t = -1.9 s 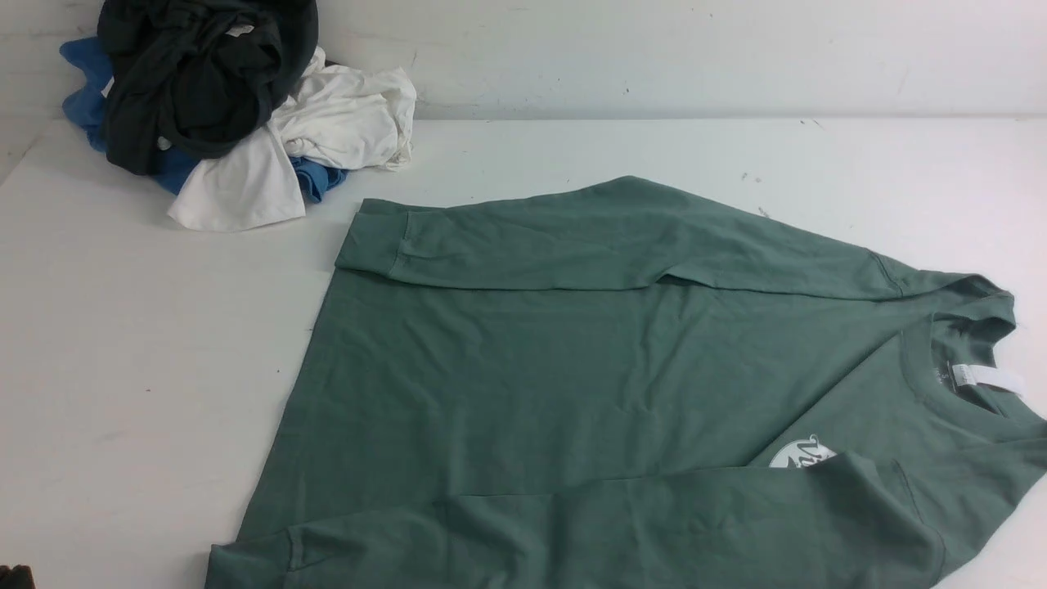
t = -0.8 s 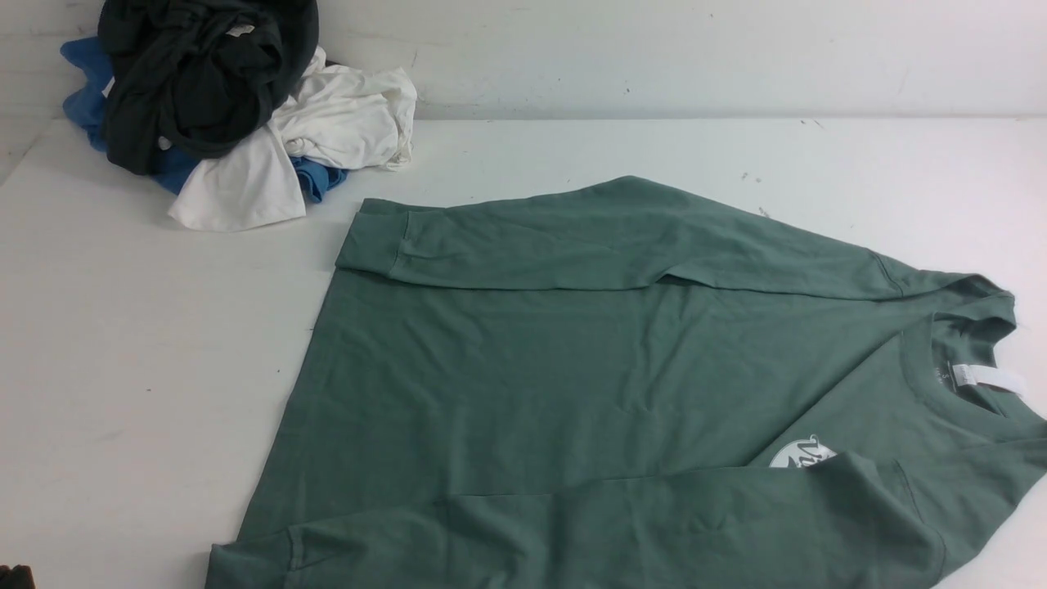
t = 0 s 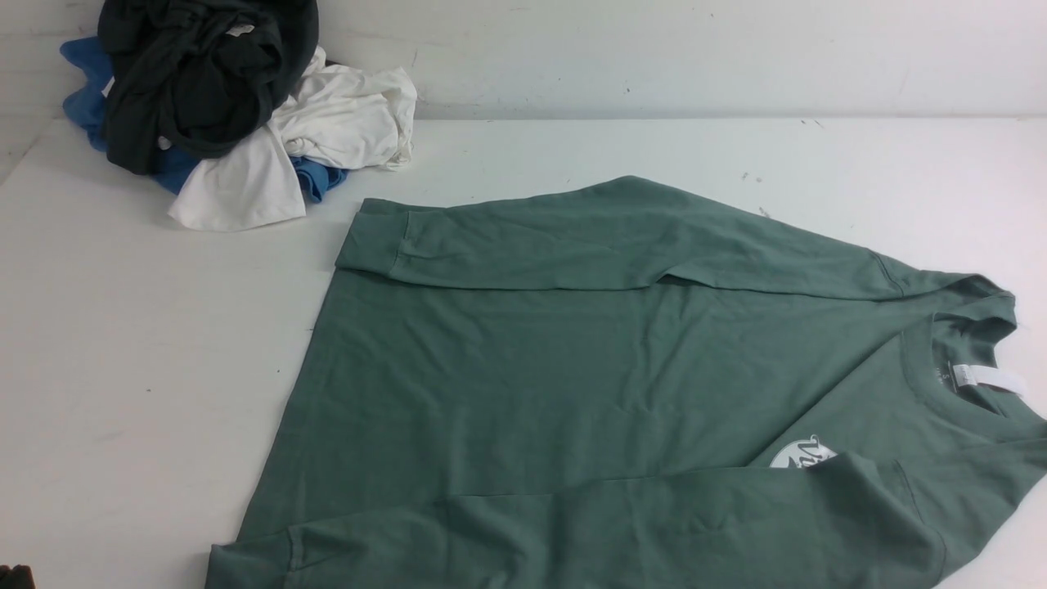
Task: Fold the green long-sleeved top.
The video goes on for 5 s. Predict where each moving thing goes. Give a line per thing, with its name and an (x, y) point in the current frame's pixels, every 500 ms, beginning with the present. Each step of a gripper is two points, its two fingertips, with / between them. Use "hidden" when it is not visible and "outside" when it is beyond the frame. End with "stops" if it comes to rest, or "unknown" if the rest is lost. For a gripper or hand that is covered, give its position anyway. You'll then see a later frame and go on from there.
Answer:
robot's left gripper: outside (103, 558)/(103, 556) (82, 516)/(83, 515) outside (130, 523)/(169, 541) (215, 554)/(273, 576) (222, 562)/(248, 571) (220, 531)/(226, 533) (209, 536)/(248, 549) (184, 518)/(226, 531) (196, 531)/(229, 537)
robot's right gripper: outside outside outside outside (942, 529)/(942, 529) (945, 540)/(945, 540) stops

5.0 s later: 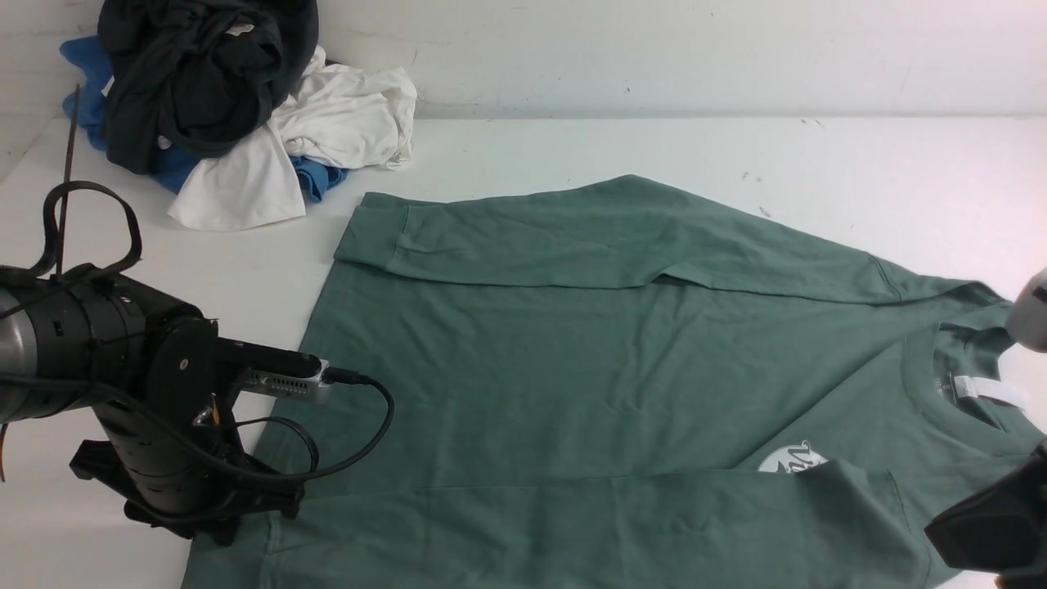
robot's left gripper: (196, 531)/(229, 537) (208, 518)/(208, 518) (196, 437)/(196, 437) (283, 243)/(283, 244) (305, 229)/(305, 229) (305, 229)/(305, 229) (311, 219)/(311, 219) (362, 271)/(362, 271) (370, 258)/(380, 263) (342, 231)/(388, 250) (372, 234)/(417, 245)
robot's right gripper: (945, 541)/(945, 541) (945, 541)/(945, 541) (947, 534)/(947, 534) (963, 435)/(963, 435) (836, 455)/(868, 444) (800, 493)/(838, 481) (907, 438)/(909, 437) (952, 435)/(954, 435) (909, 456)/(930, 452) (891, 416)/(937, 405) (843, 440)/(886, 422)

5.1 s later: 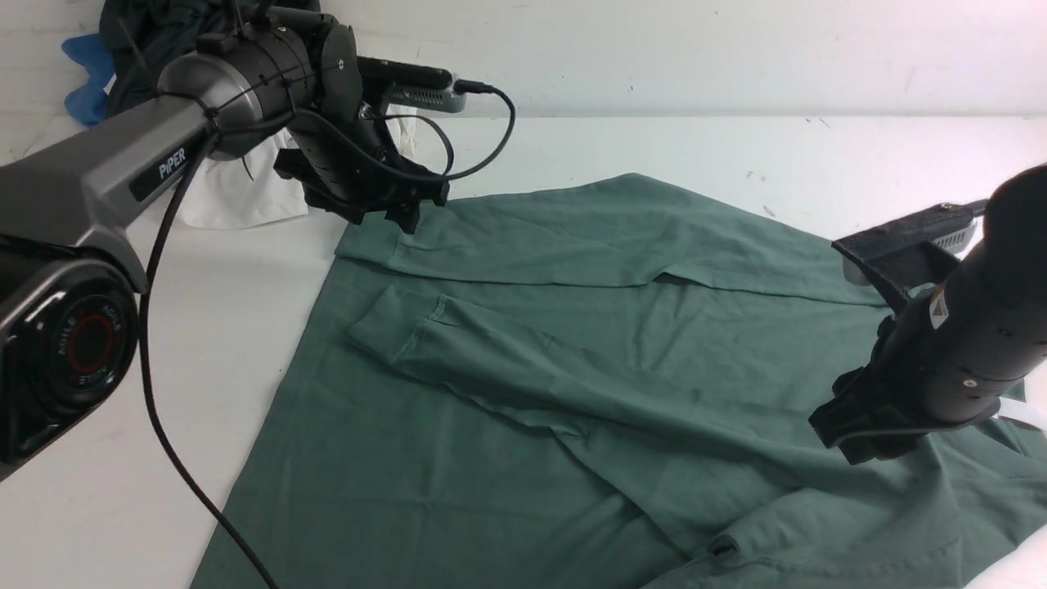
robot's left gripper: (370, 216)/(415, 224) (340, 232)/(383, 237) (351, 244)/(366, 245) (356, 221)/(357, 221) (377, 145)/(378, 145) (322, 173)/(322, 173) (292, 390)/(298, 392) (246, 365)/(307, 386) (232, 584)/outside outside outside
robot's right gripper: (849, 447)/(893, 428) (850, 446)/(893, 427) (846, 441)/(889, 422) (845, 439)/(888, 421) (886, 344)/(933, 328) (902, 235)/(951, 227) (901, 247)/(949, 238) (918, 289)/(970, 275) (773, 409)/(816, 373) outside/(965, 560) (952, 585)/(1000, 537)

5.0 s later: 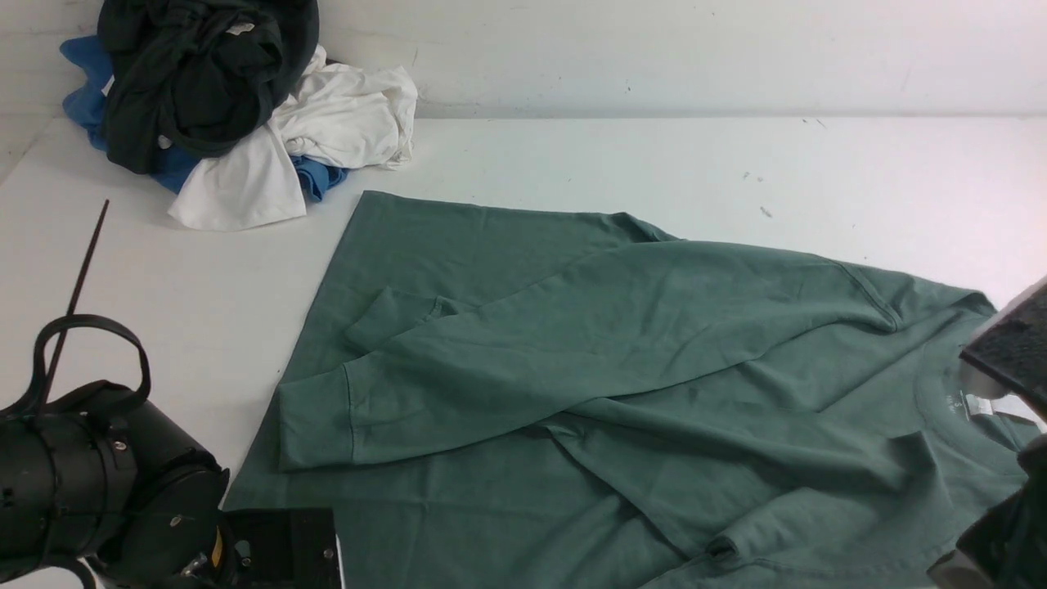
green long-sleeved top: (599, 425) (599, 425) (599, 425) (600, 425) (600, 425) (600, 425) (600, 425) (600, 425) (592, 430) (590, 398) (588, 366)
robot's left gripper: outside outside outside outside (219, 507)/(220, 510) (234, 565)/(235, 571) outside outside outside outside (185, 572)/(185, 574)
robot's right gripper: (952, 585)/(1000, 537) (940, 574)/(994, 540) (880, 586)/(919, 549) (916, 539)/(916, 538) (940, 477)/(943, 475) (914, 542)/(977, 522) (849, 562)/(908, 535) (851, 561)/(909, 533) (901, 561)/(966, 535) outside/(940, 575) (943, 530)/(948, 529)

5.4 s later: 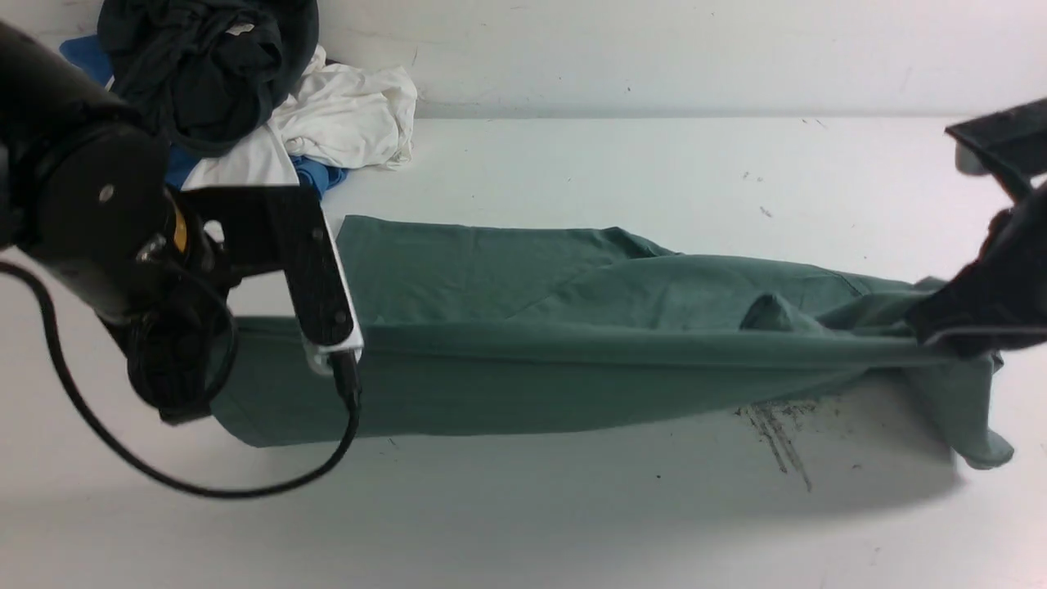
green long-sleeved top: (586, 340) (594, 287) (603, 282) (617, 297) (631, 291) (635, 291) (635, 291) (635, 290) (647, 280) (649, 269) (628, 285)
robot's left gripper: (194, 329)/(194, 332) (258, 165)/(259, 168) (316, 195)/(316, 198) (334, 206)/(342, 218) (301, 180)/(343, 198) (412, 301)/(412, 302) (424, 306)/(424, 306) (429, 311)/(429, 311) (417, 303)/(417, 303) (388, 294)/(388, 294) (347, 287)/(347, 287)
robot's right gripper: (969, 345)/(974, 343) (919, 158)/(923, 157) (857, 215)/(861, 214) (828, 235)/(850, 228) (865, 225)/(916, 209) (895, 260)/(951, 246) (884, 384)/(936, 376) (907, 374)/(919, 372) (1014, 211)/(1018, 210) (1025, 198)/(1029, 197) (1005, 279)/(1007, 278)

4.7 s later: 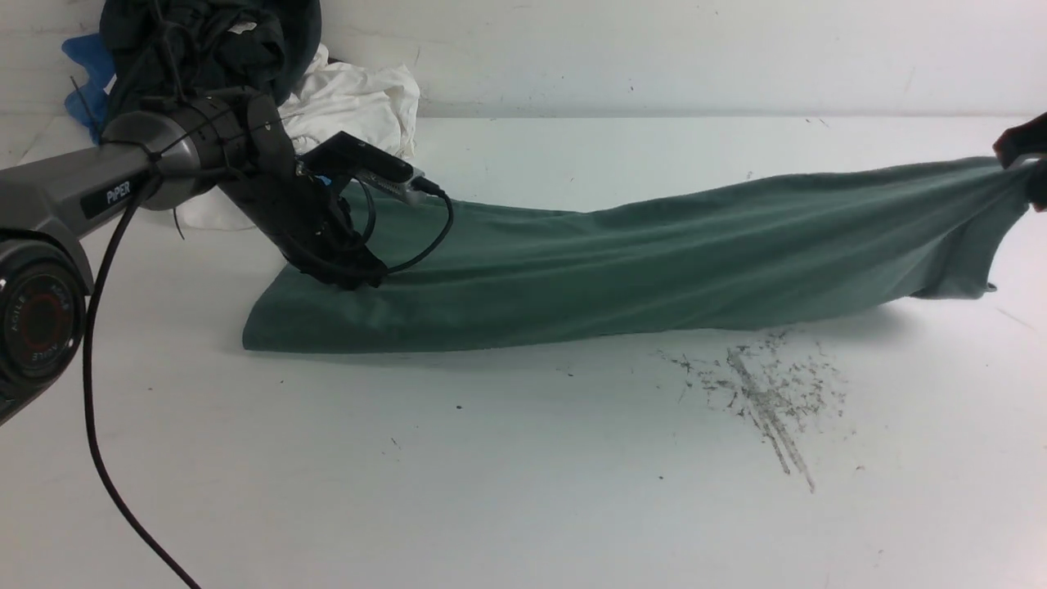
green long-sleeved top: (641, 265) (618, 298) (615, 299) (615, 299) (654, 303) (693, 306) (740, 305) (748, 307) (681, 321) (676, 324) (672, 327)
robot's left gripper: (355, 288)/(355, 288) (347, 288)/(347, 288) (348, 289)/(348, 289) (347, 290)/(347, 290) (347, 291)/(347, 291) (346, 290)/(346, 290) (319, 243)/(319, 243) (303, 205)/(303, 205) (313, 206)/(313, 206) (336, 243)/(336, 243) (470, 245)/(470, 245)
robot's right gripper: (1040, 201)/(1043, 200) (976, 328)/(979, 327) (991, 351)/(1029, 352) (975, 291)/(1036, 301) (925, 341)/(981, 354) (912, 351)/(932, 352) outside (742, 102)/(752, 101) (579, 214)/(588, 214) (519, 216)/(553, 220) (719, 129)/(740, 122)

